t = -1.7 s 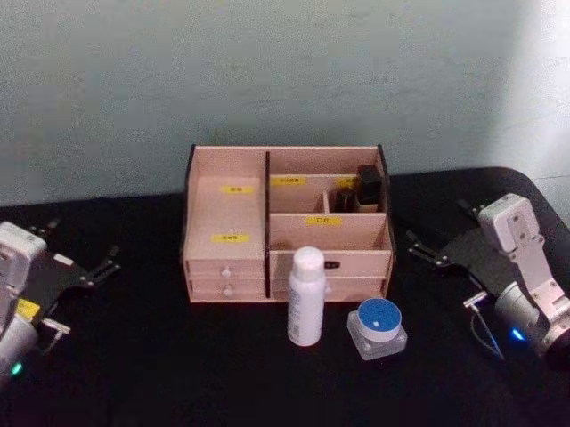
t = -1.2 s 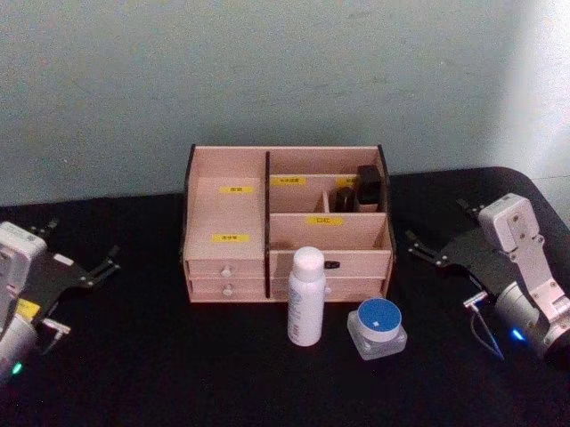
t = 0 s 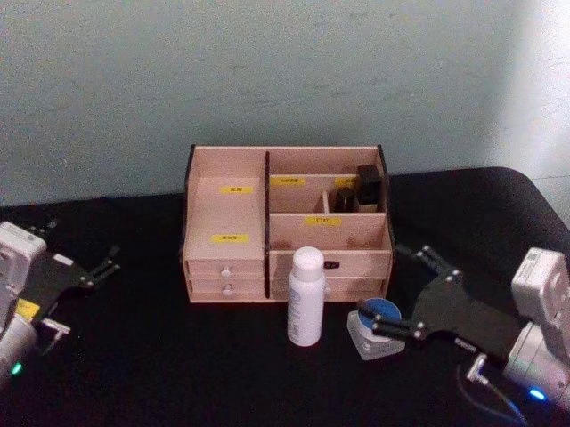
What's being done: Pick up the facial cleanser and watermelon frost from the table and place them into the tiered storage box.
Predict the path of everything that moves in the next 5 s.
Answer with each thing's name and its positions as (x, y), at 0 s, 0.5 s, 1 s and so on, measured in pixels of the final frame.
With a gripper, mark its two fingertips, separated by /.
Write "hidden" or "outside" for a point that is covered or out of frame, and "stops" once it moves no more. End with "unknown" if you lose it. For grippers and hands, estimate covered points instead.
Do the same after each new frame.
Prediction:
white spray bottle: (306, 297) (306, 297) (306, 297) (306, 297) (306, 297) (306, 297) (307, 297) (308, 296) (308, 294) (307, 251) (311, 178)
robot's right gripper: (361, 305)/(396, 253) (331, 320)/(363, 271) (311, 309)/(345, 265) (293, 305)/(327, 263) (283, 299)/(318, 259) (285, 302)/(320, 264) (285, 303)/(320, 264) (289, 295)/(313, 269) (291, 293)/(311, 270) (290, 258)/(311, 233) (294, 169)/(320, 149)

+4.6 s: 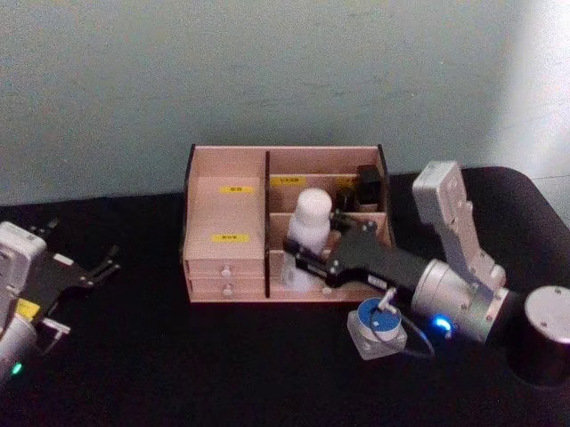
white spray bottle: (306, 240) (313, 163) (314, 157) (309, 162) (309, 173) (307, 184) (308, 186) (304, 189) stops
robot's right gripper: (289, 239)/(311, 215) (296, 158)/(323, 139) (297, 151)/(324, 135) (293, 157)/(319, 141) (292, 167)/(318, 152) (292, 181)/(316, 165) (292, 182)/(317, 166) (287, 186)/(322, 163) (284, 188)/(326, 162) (299, 188)/(341, 157) (334, 230)/(373, 190)

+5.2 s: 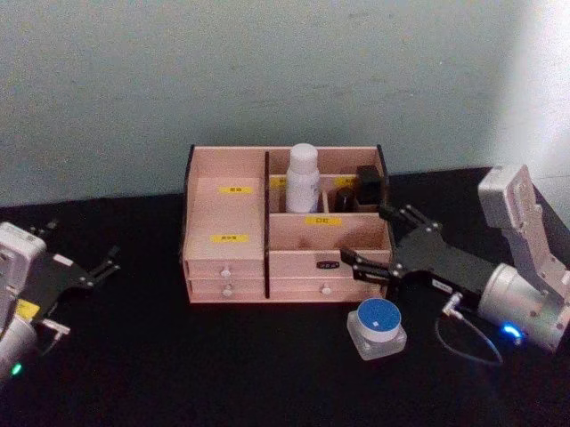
robot's right gripper: (346, 252)/(384, 211) (362, 301)/(395, 260) (365, 325)/(398, 285) (364, 332)/(397, 293) (364, 334)/(397, 296) (364, 335)/(397, 298) (362, 336)/(395, 299) (362, 336)/(395, 300) (362, 336)/(395, 300) (363, 333)/(393, 301) (366, 330)/(390, 304)

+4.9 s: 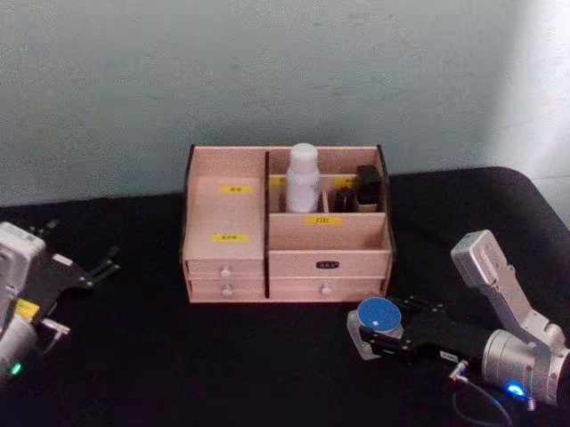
clear jar with blue lid: (377, 329) (374, 330) (363, 324) (343, 308) (302, 270) (264, 228) (240, 199) (232, 196) (232, 200) stops
robot's right gripper: (366, 330)/(390, 304) (365, 330)/(389, 304) (358, 329)/(380, 299) (336, 314)/(356, 281) (289, 274)/(311, 240) (249, 229)/(272, 197) (226, 201)/(251, 174) (218, 195)/(244, 171) (217, 199)/(243, 177) (217, 199)/(243, 177) (213, 202)/(248, 173)

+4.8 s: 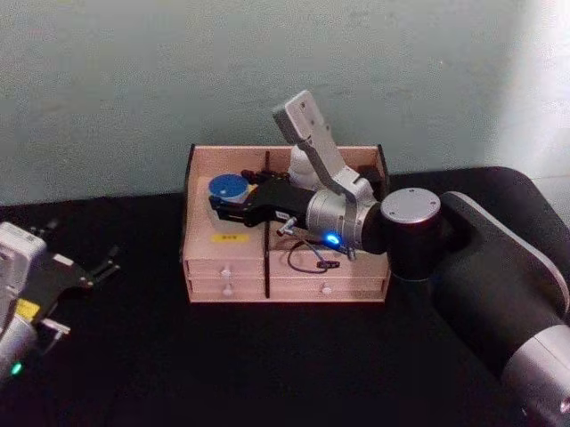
robot's right gripper: (215, 200)/(245, 175) (212, 203)/(249, 172) (224, 197)/(261, 161) (284, 255)/(315, 211) (397, 228)/(440, 197) (449, 220)/(501, 200) (433, 240)/(483, 218) stops

